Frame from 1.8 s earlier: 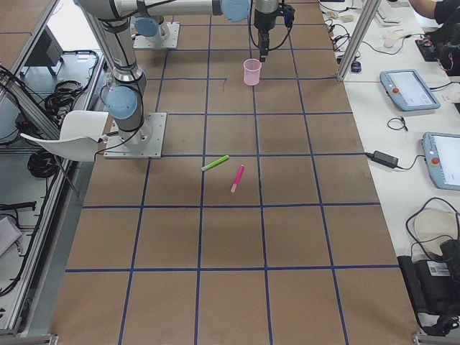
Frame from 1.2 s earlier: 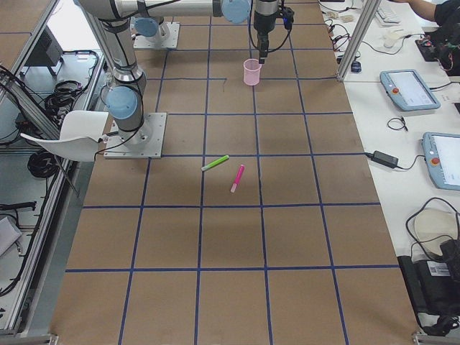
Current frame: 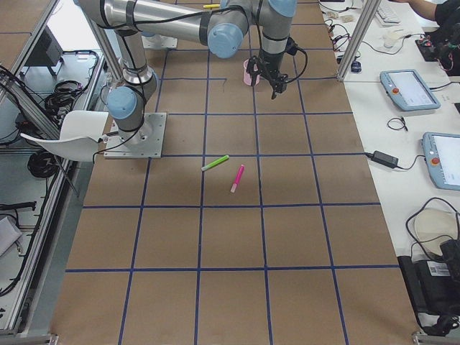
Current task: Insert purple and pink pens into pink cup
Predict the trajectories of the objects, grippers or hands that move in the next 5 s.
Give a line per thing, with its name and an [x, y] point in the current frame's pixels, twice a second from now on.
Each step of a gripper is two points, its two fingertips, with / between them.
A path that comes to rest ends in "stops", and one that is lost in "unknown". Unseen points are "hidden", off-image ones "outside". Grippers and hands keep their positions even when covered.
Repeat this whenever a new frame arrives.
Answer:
pink pen: [237, 178] [237, 178] [237, 178] [237, 178] [237, 178] [237, 178] [237, 178] [249, 159] [261, 128] [270, 84] hidden
robot's left gripper: outside outside outside outside outside outside outside [240, 1]/[242, 7] [238, 8]/[239, 14] [239, 13]/[239, 19] [242, 14]/[243, 19]
robot's right gripper: [252, 97]/[273, 107] [244, 141]/[266, 148] [231, 165]/[250, 171] [230, 169]/[247, 174] [232, 171]/[248, 174] [234, 170]/[247, 173] [239, 171]/[243, 172] [246, 166]/[250, 166] [263, 118]/[267, 118] [268, 64]/[272, 63] [261, 33]/[265, 32]

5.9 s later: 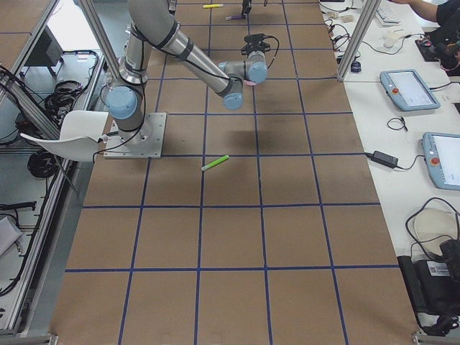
purple pen: [236, 17] [237, 13] [237, 9] hidden hidden hidden hidden [259, 58] [256, 64] [252, 71] [252, 71]
robot's left gripper: [243, 16]/[243, 18] [243, 15]/[244, 16] [245, 9]/[245, 10] [250, 3]/[250, 4] [262, 15]/[262, 17] [273, 30]/[273, 32] [273, 37]/[274, 39] [269, 48]/[270, 50] [265, 55]/[265, 57] [262, 56]/[263, 60] [261, 46]/[264, 55]
robot's right gripper: [253, 42]/[257, 42] [248, 44]/[260, 43] [255, 48]/[274, 49] [257, 55]/[276, 59] [254, 56]/[274, 63] [256, 52]/[274, 61] [260, 50]/[273, 63] [263, 51]/[271, 65] [263, 52]/[264, 67] stops

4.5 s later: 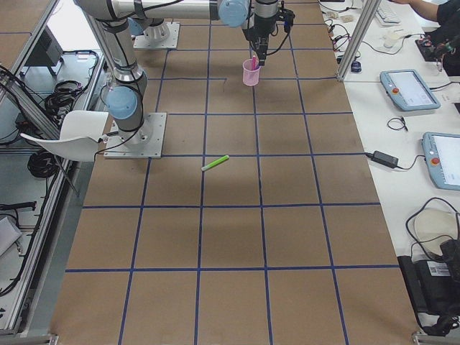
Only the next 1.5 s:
robot's left gripper: [262, 56]/[263, 60] [261, 46]/[264, 55] [255, 19]/[258, 29] outside/[245, 2]

